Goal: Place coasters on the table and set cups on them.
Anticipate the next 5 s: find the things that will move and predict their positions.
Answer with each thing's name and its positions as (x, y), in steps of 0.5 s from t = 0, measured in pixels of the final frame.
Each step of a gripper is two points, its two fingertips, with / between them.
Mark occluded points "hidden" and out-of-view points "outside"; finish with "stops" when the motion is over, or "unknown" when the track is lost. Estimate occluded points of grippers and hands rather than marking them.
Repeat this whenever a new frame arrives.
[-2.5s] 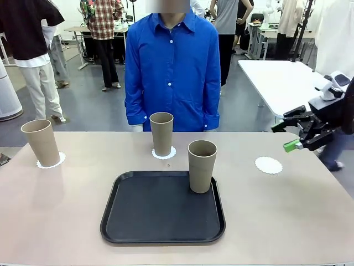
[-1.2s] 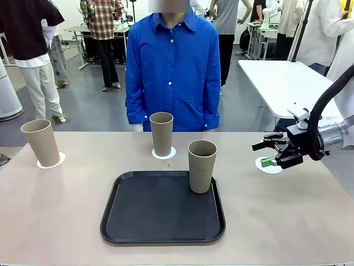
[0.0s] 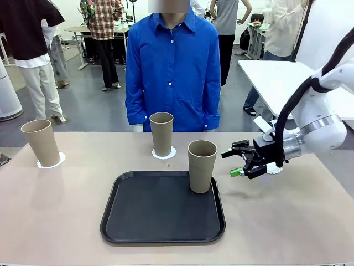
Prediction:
tan cup: (202, 166) (202, 166) (202, 166) (200, 165) (199, 165) (200, 166) (200, 166) (199, 166) (197, 162) (194, 150) (186, 130)
robot's right gripper: (221, 157)/(229, 174) (213, 158)/(221, 173) (210, 159)/(218, 174) (202, 162)/(210, 176) (200, 162)/(208, 177) (197, 165)/(207, 180) (193, 167)/(203, 181) (190, 172)/(196, 180) (189, 170)/(198, 182) (182, 149)/(190, 163) (172, 117)/(176, 132)

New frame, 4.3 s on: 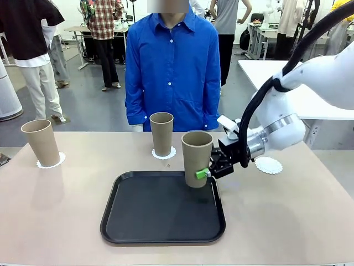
tan cup: (197, 158) (189, 138) (181, 118) (203, 96) (272, 73) (299, 74) (302, 78) (300, 84) (294, 98) (286, 115) (278, 131)
robot's right gripper: (187, 162)/(196, 175) (174, 127)/(179, 142) (172, 118)/(176, 132) (192, 105)/(195, 118) (272, 76)/(271, 86) (292, 83)/(289, 91) (292, 85)/(289, 93) (291, 87)/(289, 95) (287, 115)/(288, 123) (277, 128)/(279, 137) (269, 135)/(273, 144)

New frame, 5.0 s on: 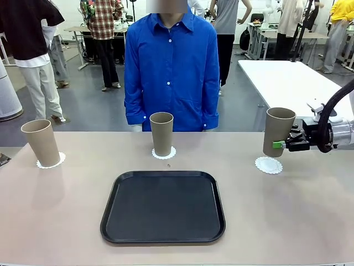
tan cup: (278, 131) (277, 133) (278, 136) (278, 141) (277, 143) (275, 145) stops
robot's right gripper: (269, 135)/(273, 144) (269, 135)/(272, 145) (268, 139)/(273, 150) (268, 145)/(273, 156) (265, 148)/(270, 159) (265, 149)/(270, 159) (265, 149)/(271, 160) (266, 149)/(272, 162) (266, 148)/(272, 161) (269, 147)/(276, 160) (274, 147)/(282, 159)

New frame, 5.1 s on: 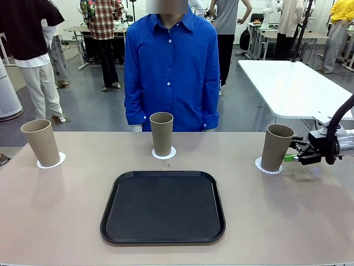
robot's right gripper: (276, 147)/(284, 158) (287, 143)/(295, 155) (302, 144)/(302, 154) (306, 143)/(297, 153) (311, 136)/(295, 150) (313, 134)/(296, 147) (312, 135)/(295, 149) (312, 135)/(296, 148) (340, 124)/(325, 125) outside outside

